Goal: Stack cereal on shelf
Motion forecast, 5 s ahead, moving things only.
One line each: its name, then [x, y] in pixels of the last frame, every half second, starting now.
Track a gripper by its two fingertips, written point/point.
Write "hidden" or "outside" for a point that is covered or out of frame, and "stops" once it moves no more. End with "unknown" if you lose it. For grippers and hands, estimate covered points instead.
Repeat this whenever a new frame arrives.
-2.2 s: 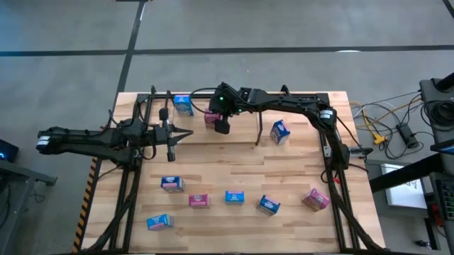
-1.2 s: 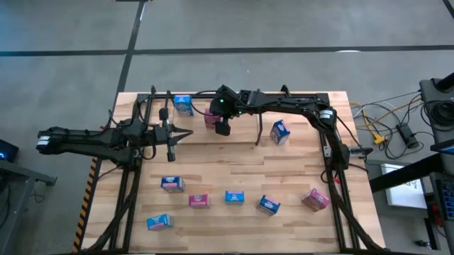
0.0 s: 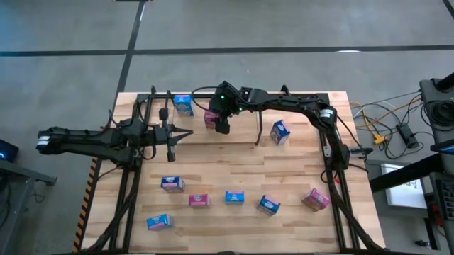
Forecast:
pink cereal box: [213, 118] [213, 117] [211, 110] [212, 109] stops
robot's right gripper: [211, 120]/[212, 111] [211, 119]/[212, 112] [210, 110]/[211, 104] [210, 104]/[210, 98] [211, 106]/[212, 100] [211, 108]/[212, 99] [211, 106]/[212, 95] [217, 111]/[217, 103] [222, 105]/[222, 104] [220, 102]/[220, 101] [223, 107]/[223, 107]

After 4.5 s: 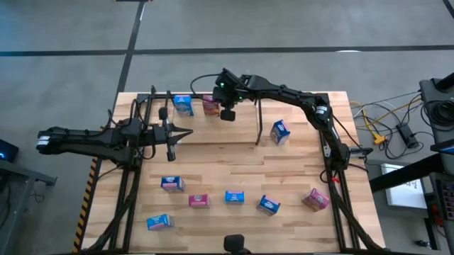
robot's left gripper: [193, 131]/[193, 131] [193, 131]/[193, 131] [193, 131]/[193, 131] [193, 131]/[193, 131] [193, 131]/[193, 131] [193, 131]/[193, 131] [193, 131]/[193, 131] [193, 131]/[193, 131] [193, 131]/[193, 131] [195, 136]/[195, 136] [200, 147]/[200, 147]
robot's right gripper: [220, 102]/[220, 101] [223, 107]/[223, 107] [199, 97]/[199, 97] [202, 100]/[203, 100] [204, 102]/[204, 101] [215, 110]/[215, 110] [217, 106]/[217, 106] [218, 104]/[218, 104] [216, 114]/[216, 114] [225, 137]/[225, 137] [231, 137]/[231, 137]

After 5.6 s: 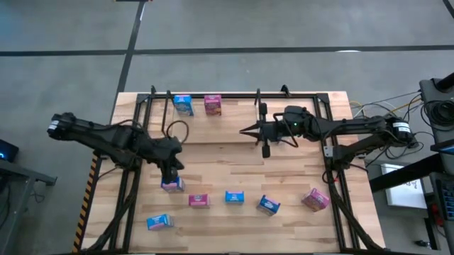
dark blue cereal box: [172, 184] hidden hidden hidden hidden hidden [193, 173] [207, 146] [223, 113] [231, 115] [234, 115]
robot's left gripper: [183, 168]/[183, 168] [174, 177]/[176, 184] [170, 174]/[173, 189] [169, 175]/[171, 190] [170, 177]/[172, 191] [170, 180]/[171, 188] [183, 174]/[184, 182] [201, 136]/[202, 145] [218, 108]/[220, 116] [229, 111]/[230, 118] [233, 111]/[234, 118]
robot's right gripper: [239, 132]/[239, 132] [239, 132]/[239, 132] [239, 133]/[239, 133] [239, 133]/[239, 133] [240, 134]/[240, 134] [240, 134]/[240, 134] [249, 134]/[249, 134] [254, 136]/[254, 136] [255, 139]/[255, 139] stops

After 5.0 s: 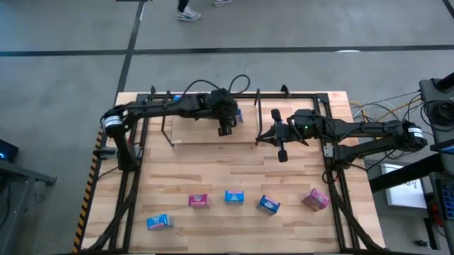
robot's left gripper: [233, 111]/[234, 118] [234, 108]/[235, 118] [224, 106]/[226, 116] [212, 124]/[214, 135] [204, 123]/[206, 134] stops
robot's right gripper: [255, 140]/[255, 140] [255, 140]/[255, 140] [255, 140]/[255, 140] [256, 140]/[256, 140] [254, 119]/[254, 119] [239, 110]/[239, 110] [231, 110]/[233, 102] [233, 117]/[233, 103] stops

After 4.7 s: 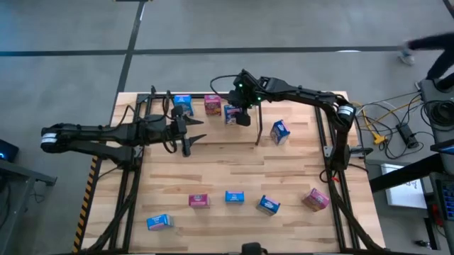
dark blue cereal box: [233, 115] [233, 115] [233, 115] [233, 114] [238, 107] stops
robot's right gripper: [231, 116]/[231, 103] [231, 116]/[231, 104] [231, 115]/[231, 106] [231, 112]/[232, 103] [238, 107]/[239, 98] [240, 108]/[240, 99] [240, 108]/[241, 99] [240, 108]/[240, 99] [240, 107]/[241, 96] [236, 110]/[238, 103] [243, 107]/[243, 107]

